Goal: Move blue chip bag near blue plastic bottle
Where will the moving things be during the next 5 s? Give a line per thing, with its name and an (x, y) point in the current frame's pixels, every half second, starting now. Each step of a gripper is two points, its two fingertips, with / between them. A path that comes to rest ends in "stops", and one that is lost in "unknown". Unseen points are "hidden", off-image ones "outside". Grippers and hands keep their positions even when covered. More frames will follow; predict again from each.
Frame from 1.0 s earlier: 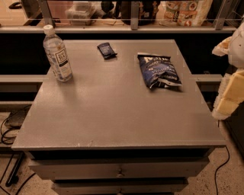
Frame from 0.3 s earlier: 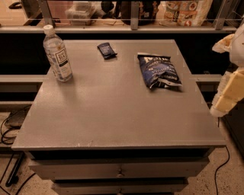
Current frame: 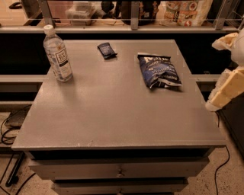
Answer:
blue chip bag: (158, 71) (158, 71) (158, 71) (158, 71) (158, 71) (158, 71) (158, 71) (158, 68) (155, 65) (140, 54) (118, 49)
robot gripper: (210, 107)/(214, 45) (198, 101)/(205, 43) (185, 96)/(197, 42) (170, 88)/(185, 41) (159, 83)/(176, 43) (156, 83)/(175, 49) (152, 83)/(169, 57) (154, 77)/(164, 62) (152, 69)/(158, 59) (140, 57)/(144, 47) (118, 51)/(122, 41)

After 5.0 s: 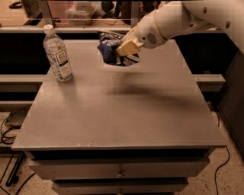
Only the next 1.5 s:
blue chip bag: (118, 49) (116, 51) (103, 56) (95, 65)
robot gripper: (118, 51)/(122, 41) (116, 52)/(120, 43) (104, 59)/(108, 49) (96, 68)/(100, 58)

